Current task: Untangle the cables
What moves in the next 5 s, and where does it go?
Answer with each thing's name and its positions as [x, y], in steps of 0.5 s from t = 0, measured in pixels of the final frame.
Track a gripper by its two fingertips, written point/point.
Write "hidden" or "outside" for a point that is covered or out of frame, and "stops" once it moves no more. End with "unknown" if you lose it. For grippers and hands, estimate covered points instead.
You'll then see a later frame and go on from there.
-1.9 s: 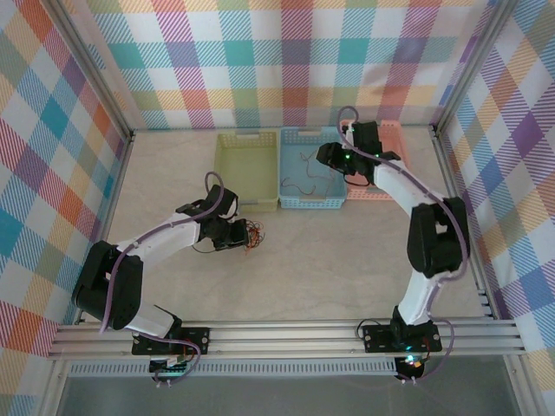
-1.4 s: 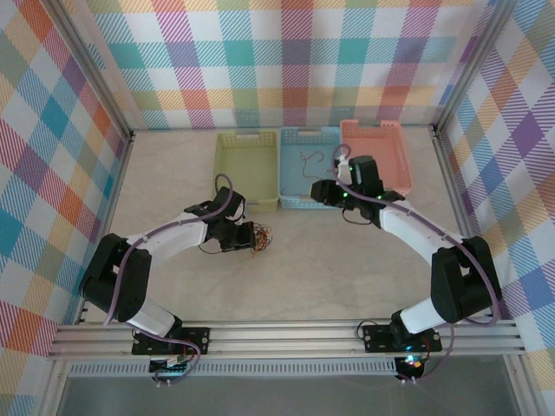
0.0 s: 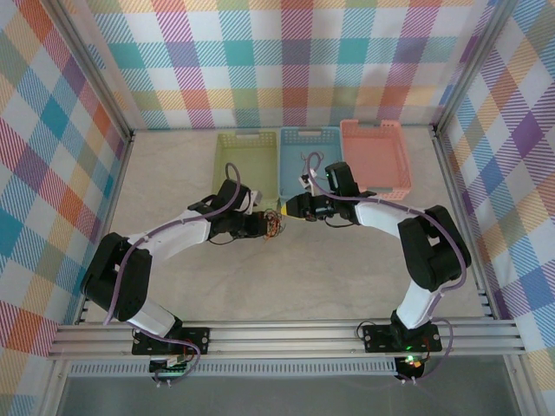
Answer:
orange cable: [272, 225] [275, 214] [276, 210] [275, 211] [278, 220] [292, 224] [290, 229] [286, 231] stops
green cable: [271, 224] [275, 212] [276, 208] [275, 209] [278, 217] [292, 220] [290, 225] stops
black cable: [274, 223] [278, 212] [279, 207] [278, 208] [282, 217] [293, 220] [290, 224] stops
robot's left gripper: [266, 230]/[267, 230] [273, 216]/[273, 216] [269, 209]/[270, 209] [268, 214]/[268, 214] [270, 225]/[271, 225] [264, 233]/[277, 235] [261, 218]/[279, 222] [263, 206]/[279, 209] [271, 205]/[284, 207] [271, 209]/[285, 212] [271, 210]/[285, 213]
robot's right gripper: [282, 212]/[287, 214] [284, 203]/[289, 202] [285, 201]/[288, 201] [289, 204]/[290, 204] [296, 203]/[296, 203] [297, 206]/[298, 206] [293, 211]/[293, 211] stops

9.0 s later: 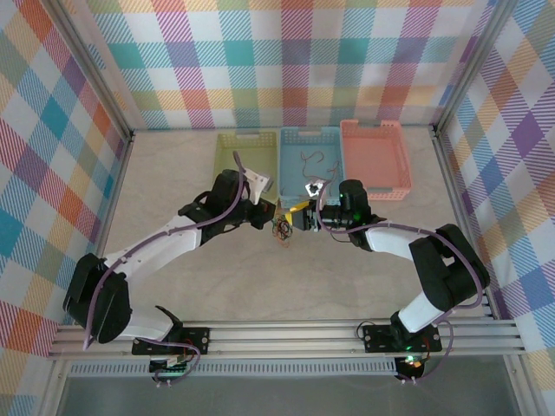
orange cable: [281, 229] [280, 226] [280, 224] [279, 221] [275, 214] [270, 206] [264, 199] [260, 197] [264, 216] [271, 212] [261, 201]
green cable: [283, 228] [282, 227] [281, 226] [280, 225] [277, 221] [277, 223] [279, 226] [281, 231] [287, 240] [284, 235] [275, 221]
black cable: [283, 228] [282, 227] [282, 226] [281, 224] [277, 221] [278, 223] [280, 226] [282, 230] [288, 239] [285, 234] [276, 220]
robot's left gripper: [275, 208]/[275, 208] [280, 216]/[280, 216] [283, 219]/[283, 219] [276, 212]/[276, 212] [265, 201]/[265, 201] [255, 192]/[255, 192] [237, 176]/[237, 176] [238, 182]/[238, 183] [251, 199]/[251, 199] [256, 200]/[256, 200] [241, 190]/[242, 190]
robot's right gripper: [286, 216]/[290, 211] [280, 223]/[285, 215] [281, 220]/[285, 215] [281, 218]/[283, 214] [280, 216]/[282, 213] [280, 215]/[282, 213] [281, 219]/[284, 216] [280, 221]/[284, 216] [278, 226]/[283, 217] [280, 219]/[283, 215] [282, 217]/[284, 215]

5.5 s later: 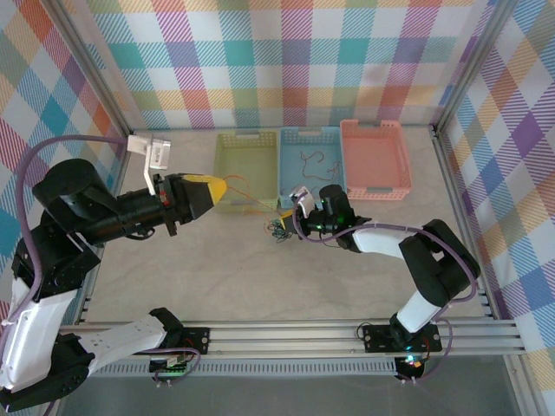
orange cable: [254, 200] [245, 191] [231, 178] [214, 185] [226, 238] [240, 228] [247, 226] [251, 231] [251, 233] stops
robot's left gripper: [226, 184]/[226, 184] [216, 169]/[216, 170] [186, 149]/[186, 149] [180, 165]/[181, 165] [185, 224]/[194, 224] [202, 237]/[225, 236] [261, 231]/[275, 232] [267, 231]/[278, 229] [274, 226]/[284, 226] [277, 226]/[284, 226] [280, 223]/[281, 223]

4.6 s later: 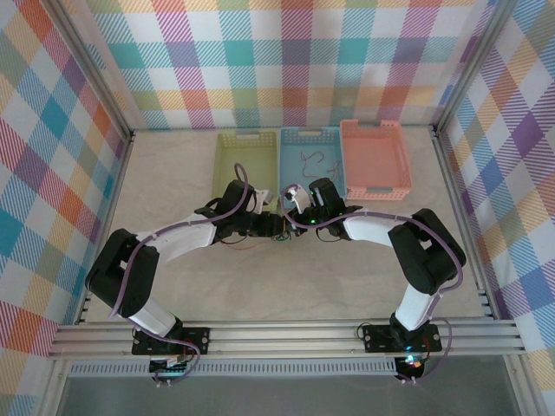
robot's left gripper: [277, 227]/[284, 227] [280, 223]/[281, 223] [278, 220]/[278, 220] [274, 213]/[274, 213] [251, 205]/[252, 205] [237, 223]/[237, 223] [245, 239]/[245, 239] [235, 241]/[253, 239] [231, 230]/[254, 227] [233, 237]/[255, 234] [238, 238]/[253, 235]

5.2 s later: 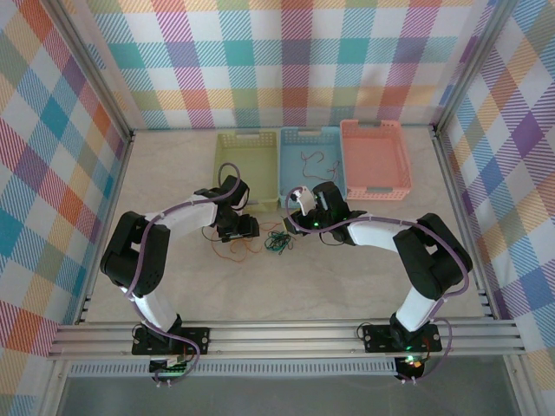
robot's left gripper: [238, 238]/[254, 236] [246, 238]/[252, 238] [248, 244]/[249, 244] [245, 239]/[249, 238] [234, 246]/[256, 242] [229, 250]/[255, 247] [243, 251]/[252, 250] [247, 249]/[247, 249] [240, 232]/[241, 232] [227, 243]/[253, 241] [230, 244]/[258, 242]

